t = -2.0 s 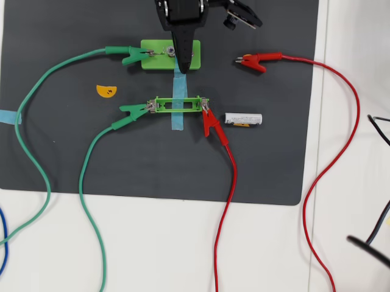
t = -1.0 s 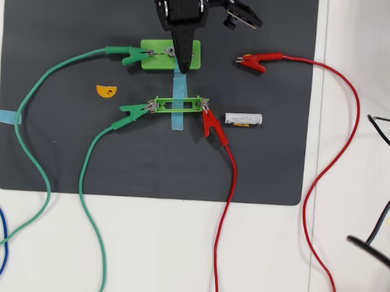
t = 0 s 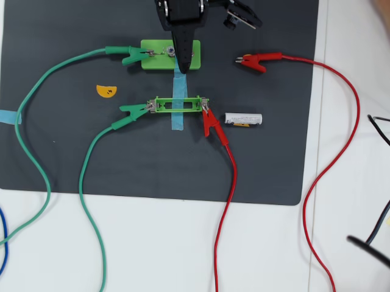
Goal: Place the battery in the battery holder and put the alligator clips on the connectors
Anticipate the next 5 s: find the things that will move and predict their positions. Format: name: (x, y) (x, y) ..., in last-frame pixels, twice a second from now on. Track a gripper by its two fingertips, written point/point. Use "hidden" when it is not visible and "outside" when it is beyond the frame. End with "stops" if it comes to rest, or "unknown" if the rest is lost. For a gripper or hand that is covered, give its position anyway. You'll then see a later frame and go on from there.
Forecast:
black robot gripper: (184, 74)/(184, 69) (183, 71)/(183, 67) (181, 69)/(181, 65) (186, 70)/(186, 66) (219, 82)/(219, 77) (252, 95)/(251, 89) (275, 106)/(274, 99) (258, 110)/(258, 100) (256, 115)/(255, 103) (253, 121)/(252, 106) (250, 126)/(249, 109)

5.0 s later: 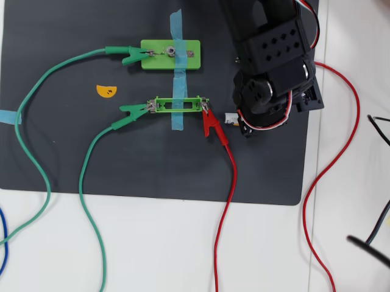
white AA battery: (244, 119) hidden hidden hidden hidden hidden hidden (220, 118) (197, 113) (177, 109) hidden
black robot gripper: (250, 126)/(249, 109) (247, 127)/(245, 111) (243, 127)/(242, 112) (242, 127)/(241, 112) (242, 125)/(241, 113) (242, 124)/(241, 113) (250, 123)/(248, 112) (230, 123)/(229, 112) (190, 120)/(189, 108) (166, 116)/(167, 104) (174, 113)/(174, 101)

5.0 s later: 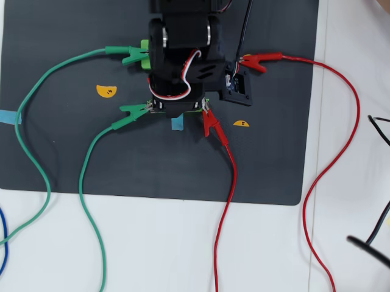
black robot gripper: (174, 113)/(174, 101) (174, 113)/(174, 101) (174, 114)/(175, 102) (174, 114)/(175, 102) (174, 114)/(175, 102) (174, 115)/(175, 102) (171, 117)/(172, 103) (171, 118)/(172, 103) (170, 119)/(172, 104) (170, 120)/(171, 105) (180, 120)/(180, 103)

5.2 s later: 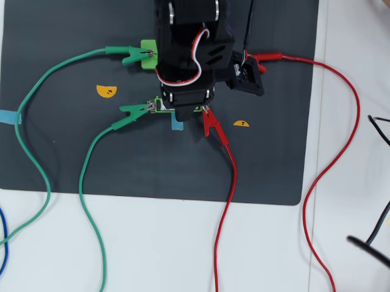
black robot gripper: (183, 120)/(183, 102) (181, 111)/(181, 102) (181, 110)/(181, 104) (180, 108)/(180, 103) (184, 105)/(184, 100) (196, 97)/(196, 91) (207, 89)/(207, 83) (238, 55)/(238, 50) (274, 47)/(273, 42) (279, 57)/(278, 50) (271, 65)/(272, 51)

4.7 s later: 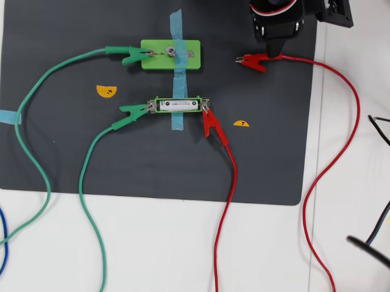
black robot gripper: (274, 58)/(274, 50) (270, 70)/(270, 51) (261, 81)/(264, 53) (259, 82)/(262, 53) (258, 82)/(261, 52) (261, 85)/(265, 54) (264, 87)/(268, 55) (266, 89)/(270, 56) (254, 82)/(263, 53) (250, 78)/(261, 50) (258, 81)/(267, 51)

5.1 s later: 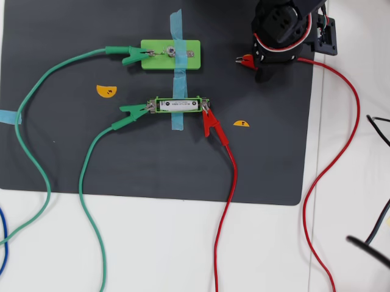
red alligator clip: (258, 61) (258, 61) (260, 59) (262, 55) (263, 54) (263, 54) (263, 54) (263, 54) (263, 52) stops
black robot gripper: (260, 82)/(269, 52) (261, 80)/(270, 51) (262, 74)/(269, 50) (264, 64)/(268, 50) (264, 60)/(268, 49) stops

